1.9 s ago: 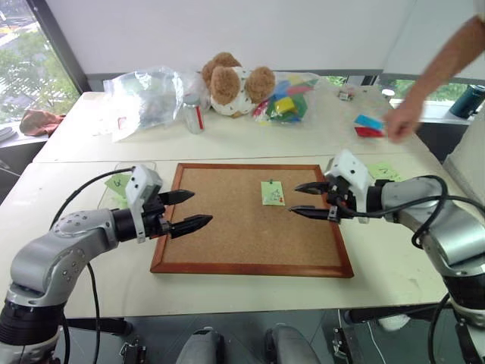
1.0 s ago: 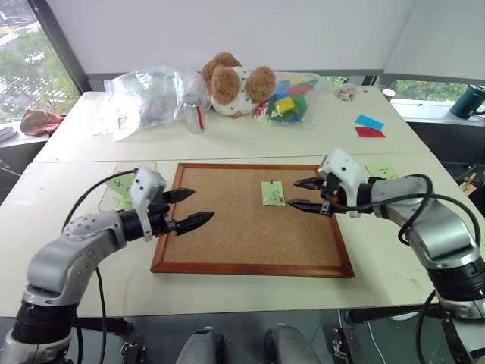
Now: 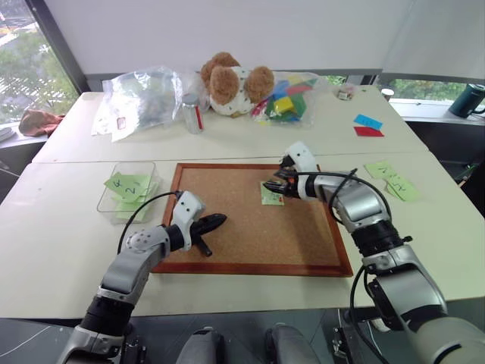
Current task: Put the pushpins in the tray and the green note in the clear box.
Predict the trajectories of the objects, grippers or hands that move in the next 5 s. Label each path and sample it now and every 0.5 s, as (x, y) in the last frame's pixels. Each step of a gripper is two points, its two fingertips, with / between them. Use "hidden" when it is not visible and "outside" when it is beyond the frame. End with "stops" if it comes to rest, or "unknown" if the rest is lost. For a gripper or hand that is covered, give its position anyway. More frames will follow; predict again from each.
dark green pushpin: (271, 181) (284, 167) (296, 153) (321, 151) (326, 174) (330, 185) hidden hidden hidden hidden (332, 185)
red pushpin: (281, 199) (280, 199) (279, 199) (279, 199) (279, 199) (279, 199) (279, 199) (279, 199) (283, 191) (310, 162) (343, 179)
right gripper: (273, 174)/(263, 184) (284, 162)/(278, 169) (296, 149)/(292, 153) (320, 149)/(318, 151) (325, 171)/(323, 174) (322, 179)/(314, 186) (298, 185)/(288, 197) (279, 193)/(269, 206) (281, 189)/(279, 192) (308, 159)/(307, 161) (343, 176)/(340, 178)

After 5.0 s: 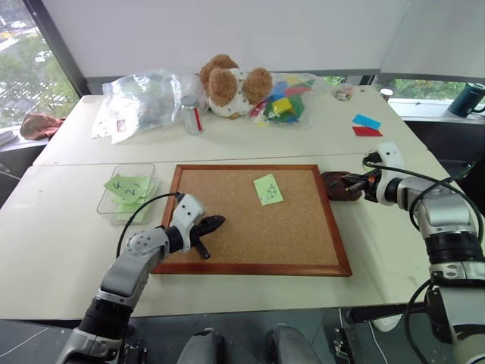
green paper note: (268, 190) (268, 190) (268, 190) (268, 190) (267, 191) (266, 190) (264, 173) (257, 176) (249, 185) (244, 185) (242, 185)
red pushpin: (343, 179) (335, 186) hidden (334, 184) (334, 184) (334, 184) hidden hidden hidden hidden hidden
pale translucent pushpin: (264, 201) (264, 201) (264, 201) (264, 201) (264, 201) (263, 200) (261, 185) (256, 190) (249, 199) (245, 201) (244, 198)
left gripper: (224, 216)/(225, 219) (223, 217)/(224, 219) (223, 217)/(224, 219) (223, 217)/(224, 219) (222, 217)/(224, 219) (222, 217)/(224, 219) (222, 217)/(224, 220) (216, 194)/(228, 196) (233, 178)/(246, 178) (250, 178)/(256, 179) (252, 181)/(255, 183)
right gripper: (343, 176)/(340, 178) (335, 182)/(330, 188) (326, 164)/(309, 180) (279, 187)/(269, 199) (266, 197)/(259, 205) (262, 198)/(260, 201) (259, 183)/(258, 185) (254, 188)/(254, 190) (247, 197)/(247, 200) (243, 199)/(242, 202) (243, 196)/(242, 199)

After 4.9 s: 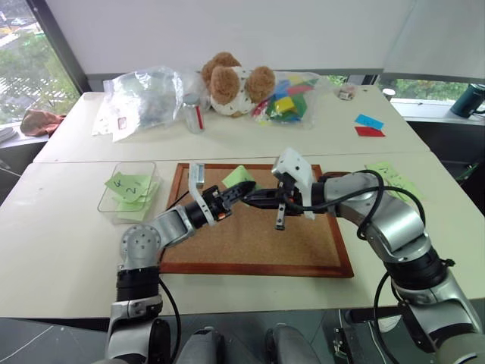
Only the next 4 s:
green paper note: (242, 184) (240, 190) (240, 191) (235, 187) (233, 187) (230, 184) (179, 159) (142, 158) (135, 182)
pale translucent pushpin: (243, 199) (248, 191) (259, 175) (315, 171) (337, 176) (339, 186) hidden hidden hidden
left gripper: (253, 181)/(256, 183) (249, 181)/(252, 183) (246, 181)/(248, 183) (240, 177)/(242, 178) (237, 177)/(239, 178) (234, 174)/(236, 175) (178, 149)/(181, 149) (130, 143)/(144, 140) (110, 158)/(141, 150)
right gripper: (242, 197)/(241, 200) (246, 189)/(246, 192) (258, 174)/(258, 177) (315, 169)/(313, 171) (336, 173)/(334, 175) (339, 158)/(324, 167) (304, 157)/(290, 183) (277, 165)/(269, 199) (273, 167)/(266, 201)

